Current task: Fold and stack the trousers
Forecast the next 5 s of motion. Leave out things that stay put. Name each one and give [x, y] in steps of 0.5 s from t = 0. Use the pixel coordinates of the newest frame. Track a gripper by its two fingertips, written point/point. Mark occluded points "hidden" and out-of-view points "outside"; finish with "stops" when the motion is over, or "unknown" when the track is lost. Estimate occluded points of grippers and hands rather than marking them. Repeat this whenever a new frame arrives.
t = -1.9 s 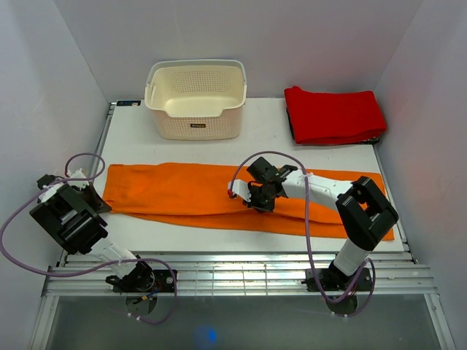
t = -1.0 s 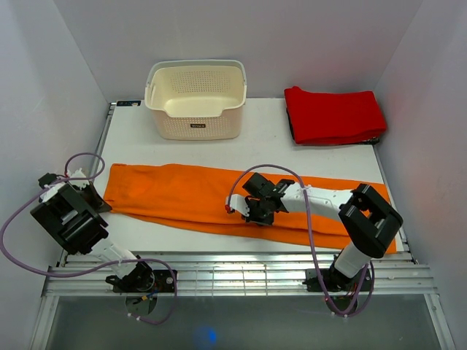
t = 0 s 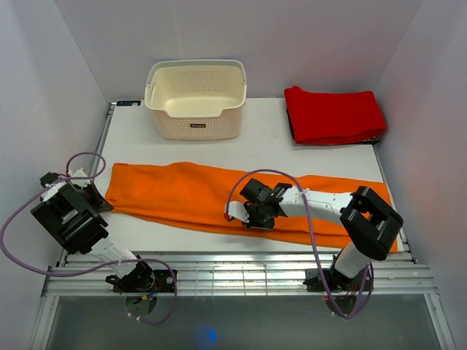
robot's left gripper: [111, 208]/[111, 208] [111, 208]/[111, 208] [92, 162]/[113, 167] [184, 203]/[189, 210] [182, 197]/[187, 199] [181, 197]/[190, 199] [181, 197]/[193, 200] [178, 197]/[191, 200] stops
robot's right gripper: [262, 228]/[262, 227] [262, 223]/[262, 223] [264, 228]/[264, 206] [318, 212]/[323, 199] [352, 211]/[356, 201] [379, 232]/[382, 221] [379, 239]/[380, 233] [384, 224]/[384, 224] [387, 225]/[387, 224] [379, 247]/[379, 246] [387, 226]/[387, 226]

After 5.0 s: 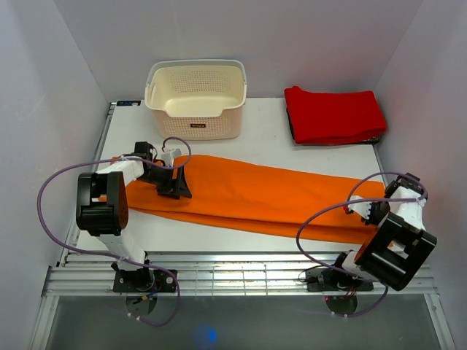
orange trousers: [250, 199] [249, 203] [247, 203] [248, 190] [248, 190] [248, 190] [248, 191] [247, 196] [247, 198] [243, 197] [237, 196]
robot's left gripper: [178, 198]/[190, 197] [178, 198]/[190, 197] [179, 197]/[191, 194] [169, 178]/[175, 183] [177, 205]/[181, 216] [185, 205]/[186, 209] [182, 200]/[182, 200] [180, 218]/[180, 218] [181, 222]/[182, 225] [182, 193]/[189, 205] [171, 186]/[181, 189]
robot's right gripper: [384, 231]/[384, 231] [381, 246]/[381, 246] [382, 250]/[382, 250] [386, 215]/[386, 215] [385, 214]/[385, 214] [386, 214]/[386, 214] [394, 190]/[394, 190] [388, 216]/[388, 216] [384, 232]/[387, 216] [337, 196]/[343, 183] [323, 211]/[330, 202]

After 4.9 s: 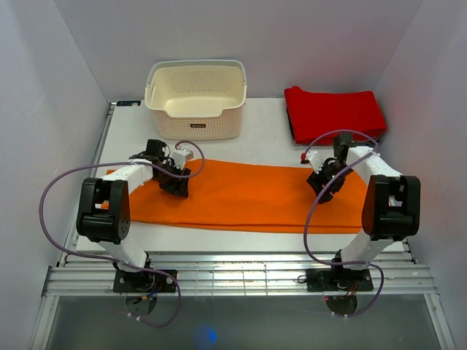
orange trousers: [239, 197] [230, 190] [229, 190] [229, 190] [248, 189] [244, 189] [223, 188] [214, 188] [211, 188] stops
robot's left gripper: [177, 191]/[187, 196] [158, 176]/[169, 178] [158, 178]/[169, 180] [160, 180]/[172, 183] [144, 179]/[162, 182] [147, 199]/[163, 200] [146, 198]/[165, 199] [146, 197]/[166, 198] [146, 197]/[165, 197] [148, 193]/[167, 194] [163, 173]/[176, 178]
robot's right gripper: [319, 203]/[327, 192] [349, 193]/[360, 188] [358, 211]/[370, 212] [356, 209]/[357, 209] [396, 188]/[397, 188] [319, 167]/[319, 167] [255, 183]/[255, 183] [232, 188]/[233, 188] [219, 183]/[219, 183] [204, 190]/[216, 182] [246, 160]/[246, 160]

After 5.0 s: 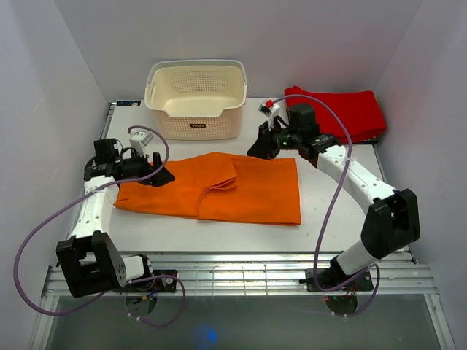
orange trousers: [209, 188] [209, 188] [208, 188] [207, 188] [207, 188] [207, 188] [219, 187] [237, 186] [245, 184] [233, 182] [220, 181]
robot's left gripper: [161, 173]/[175, 177] [164, 175]/[177, 178] [146, 177]/[161, 173] [112, 194]/[126, 184] [119, 194]/[133, 189] [118, 195]/[132, 189] [119, 198]/[133, 190] [117, 195]/[132, 189] [144, 193]/[154, 190] [151, 193]/[159, 189] [159, 191]/[159, 191]
robot's right gripper: [246, 154]/[247, 153] [236, 194]/[236, 194] [202, 172]/[209, 167] [211, 185]/[219, 177] [267, 170]/[276, 167] [295, 195]/[305, 197] [291, 194]/[294, 196] [315, 193]/[315, 193] [323, 177]/[323, 177] [291, 161]/[291, 161] [236, 158]/[237, 158]

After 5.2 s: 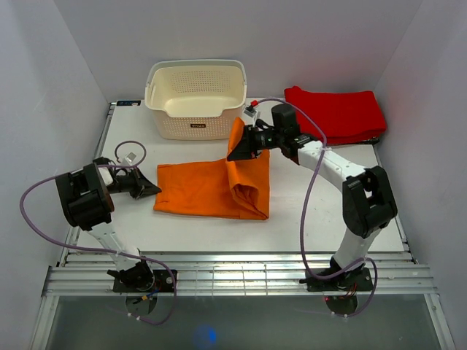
robot's left gripper: [161, 190]/[161, 190] [170, 192]/[170, 192] [174, 195]/[174, 195] [174, 195]/[174, 195] [173, 197]/[174, 195] [131, 183]/[137, 178] [176, 193]/[179, 190] [177, 201]/[178, 193] [161, 177]/[166, 173] [161, 180]/[167, 176] [169, 172]/[169, 172]
robot's right gripper: [227, 158]/[227, 158] [191, 169]/[191, 169] [176, 179]/[176, 179] [169, 185]/[170, 185] [166, 188]/[168, 188] [171, 172]/[179, 164] [228, 197]/[232, 199] [228, 202]/[232, 206] [229, 177]/[232, 175] [251, 175]/[261, 177] [249, 179]/[259, 181]

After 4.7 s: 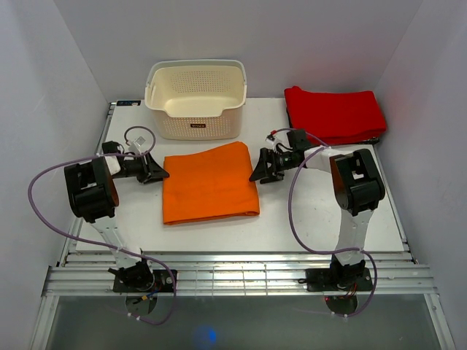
orange trousers: [210, 184] [208, 181] [205, 175] [206, 176] [207, 178] [212, 176] [217, 176] [236, 179] [258, 175] [261, 176] [264, 176]
robot's left gripper: [165, 177]/[169, 174] [168, 166]/[168, 166] [171, 155]/[171, 155] [170, 163]/[172, 162] [156, 183]/[164, 177] [170, 190]/[179, 183] [183, 188]/[184, 187] [200, 193]/[201, 193] [223, 180]/[225, 180] [219, 187]/[238, 185] [237, 186]/[240, 186]
robot's right gripper: [249, 179]/[260, 182] [249, 179]/[259, 181] [249, 181]/[259, 182] [246, 181]/[254, 184] [247, 189]/[247, 189] [253, 180]/[263, 184] [245, 186]/[253, 191] [267, 193]/[269, 193] [292, 188]/[295, 188] [291, 192]/[294, 192] [291, 191]/[294, 192]

